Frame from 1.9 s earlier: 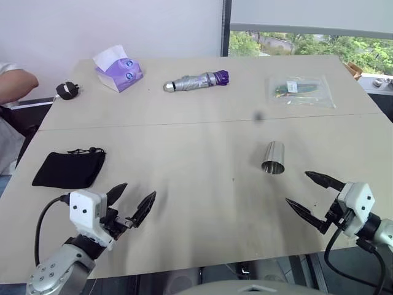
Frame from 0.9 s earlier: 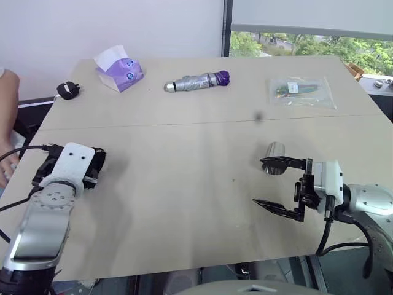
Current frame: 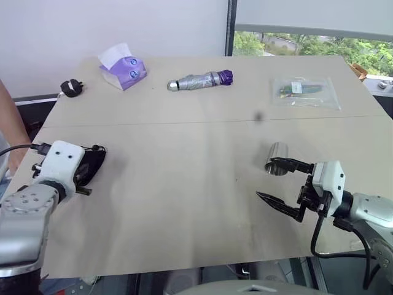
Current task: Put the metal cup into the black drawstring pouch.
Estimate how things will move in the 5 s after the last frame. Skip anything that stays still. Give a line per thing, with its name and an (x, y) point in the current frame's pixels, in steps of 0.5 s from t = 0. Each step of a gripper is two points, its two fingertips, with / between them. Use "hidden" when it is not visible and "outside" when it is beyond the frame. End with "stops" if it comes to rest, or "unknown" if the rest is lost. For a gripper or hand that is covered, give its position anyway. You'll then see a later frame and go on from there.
black drawstring pouch: (70, 166) (65, 163) (63, 161) (63, 158) (110, 152) (143, 147) (156, 145) (169, 142) (173, 139) (169, 136) (162, 142)
metal cup: (278, 159) (278, 159) (278, 159) (278, 159) (276, 158) (264, 158) (236, 159) (209, 161) (193, 156) (186, 151) (185, 152)
left gripper: (66, 160)/(87, 164) (68, 161)/(76, 164) (67, 160)/(72, 162) (70, 157)/(75, 159) (116, 153)/(120, 155) (149, 149)/(152, 151) (164, 147)/(166, 150) (178, 146)/(180, 148) (185, 148)/(187, 150) (184, 152)/(186, 154) (176, 151)/(178, 153)
right gripper: (270, 159)/(256, 192) (263, 164)/(255, 202) (262, 164)/(255, 204) (263, 162)/(253, 200) (281, 154)/(267, 182) (276, 149)/(262, 168) (244, 150)/(233, 166) (212, 150)/(204, 164) (196, 146)/(189, 160) (192, 142)/(185, 157) (190, 142)/(183, 157)

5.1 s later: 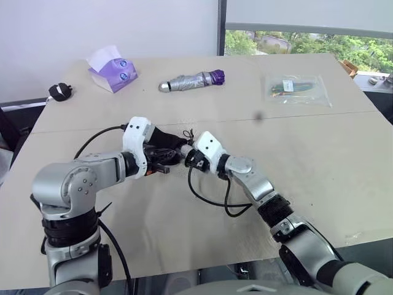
black drawstring pouch: (161, 143) (161, 142) (163, 141) (165, 145) (154, 142) (154, 144) (152, 145) (180, 140) (199, 132) (201, 132) (213, 130)
metal cup: (185, 152) (186, 152) (176, 152) (173, 152) (166, 151) (161, 152) (160, 151) hidden hidden hidden hidden
left gripper: (174, 151)/(176, 153) (176, 149)/(177, 152) (177, 146)/(179, 149) (178, 147)/(180, 149) (163, 139)/(165, 141) (158, 138)/(160, 140) (152, 136)/(154, 139) (172, 123)/(181, 128) (212, 95)/(222, 104) (225, 90)/(228, 96) (214, 99)/(220, 104)
right gripper: (189, 142)/(182, 157) (196, 141)/(187, 157) (185, 146)/(182, 152) (178, 144)/(175, 148) (200, 132)/(188, 160) (179, 129)/(173, 155) (182, 141)/(181, 143) (216, 113)/(215, 115) (219, 95)/(219, 99) (220, 93)/(219, 96) (241, 108)/(236, 114)

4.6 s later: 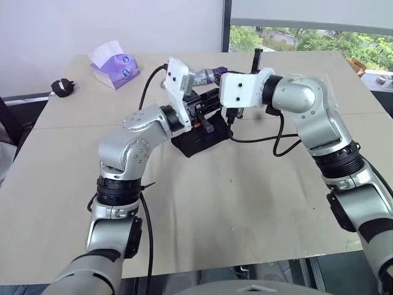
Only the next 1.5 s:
black drawstring pouch: (201, 132) (216, 130) (231, 129) (244, 128)
left gripper: (226, 90)/(228, 94) (210, 101)/(218, 106) (195, 112)/(207, 119) (174, 138)/(193, 148)
right gripper: (220, 93)/(219, 96) (246, 112)/(240, 118) (272, 131)/(261, 140) (297, 151)/(279, 167)

